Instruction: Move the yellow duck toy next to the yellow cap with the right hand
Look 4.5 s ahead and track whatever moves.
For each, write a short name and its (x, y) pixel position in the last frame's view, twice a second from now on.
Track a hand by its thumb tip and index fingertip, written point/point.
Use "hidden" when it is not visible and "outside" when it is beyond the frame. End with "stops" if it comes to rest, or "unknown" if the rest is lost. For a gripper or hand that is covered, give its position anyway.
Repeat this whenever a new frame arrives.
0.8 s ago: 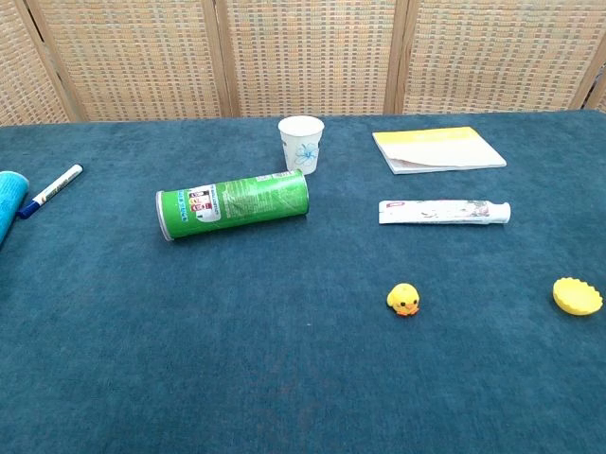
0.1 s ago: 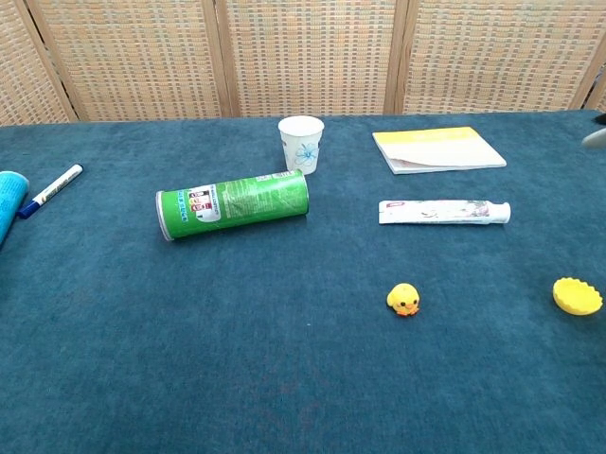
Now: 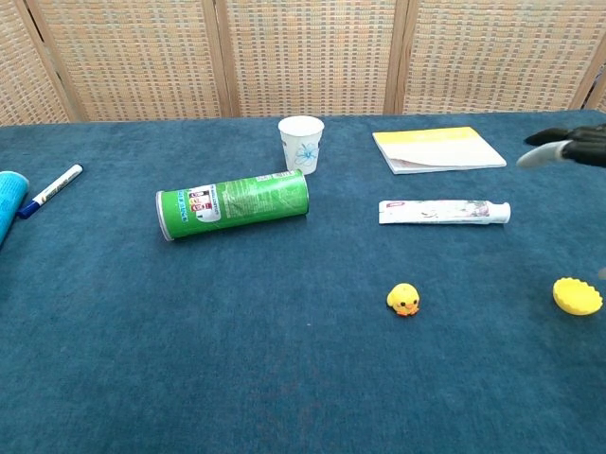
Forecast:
yellow duck toy: (403, 299) (403, 299) (403, 299) (403, 297) (444, 259) (545, 260) (561, 273) (575, 285) (579, 292) (577, 292)
right robot hand: (599, 274)/(518, 164) (447, 288)/(399, 244) (420, 307)/(382, 275) (407, 311)/(383, 290) (450, 271)/(428, 255) (552, 273)/(525, 254) (568, 286)/(541, 267) (584, 302)/(540, 266) (599, 304)/(531, 232) (604, 288)/(542, 200)

